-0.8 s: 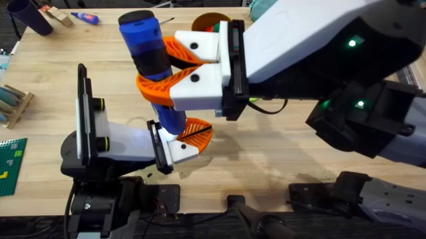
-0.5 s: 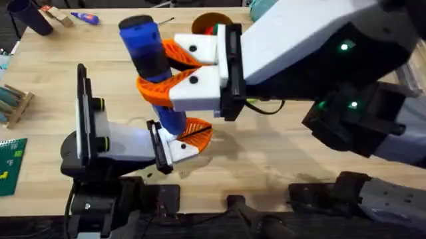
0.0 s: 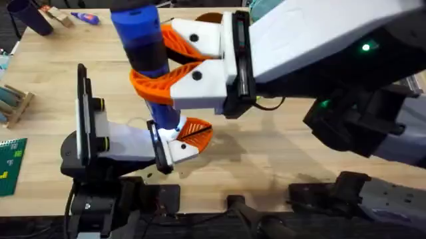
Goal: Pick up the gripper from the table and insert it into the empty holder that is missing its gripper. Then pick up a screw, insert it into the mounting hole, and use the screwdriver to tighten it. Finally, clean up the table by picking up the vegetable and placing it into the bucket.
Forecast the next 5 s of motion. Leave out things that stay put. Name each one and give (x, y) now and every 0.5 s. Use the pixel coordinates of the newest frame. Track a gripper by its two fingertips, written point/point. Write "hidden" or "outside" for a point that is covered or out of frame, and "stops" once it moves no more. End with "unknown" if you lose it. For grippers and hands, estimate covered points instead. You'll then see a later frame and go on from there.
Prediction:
blue electric screwdriver: (148, 62) (156, 68) (154, 68) (152, 68) (149, 68) (146, 68) (145, 70) (145, 72) (144, 73) (144, 74) (141, 67)
right gripper: (131, 73)/(138, 41) (142, 80)/(149, 46) (141, 83)/(148, 46) (138, 84)/(144, 48) (135, 84)/(141, 49) (132, 85)/(137, 50) (132, 86)/(137, 52) (132, 88)/(136, 53) (133, 89)/(136, 55) (133, 89)/(136, 55) (130, 85)/(133, 49)

